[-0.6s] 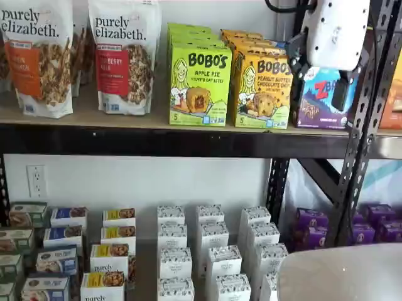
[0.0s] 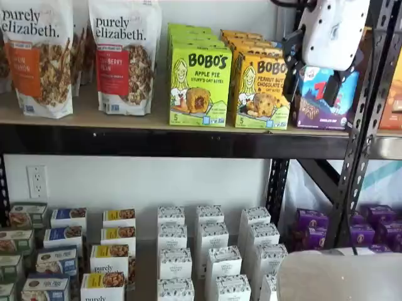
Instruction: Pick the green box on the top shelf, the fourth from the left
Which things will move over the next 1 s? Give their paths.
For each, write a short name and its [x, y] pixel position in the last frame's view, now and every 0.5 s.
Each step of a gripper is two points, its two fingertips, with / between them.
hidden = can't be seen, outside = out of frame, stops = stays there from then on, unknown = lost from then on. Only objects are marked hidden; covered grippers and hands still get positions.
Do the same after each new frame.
white gripper with black fingers: [288, 101]/[330, 106] [273, 96]/[314, 101] [242, 84]/[284, 89]

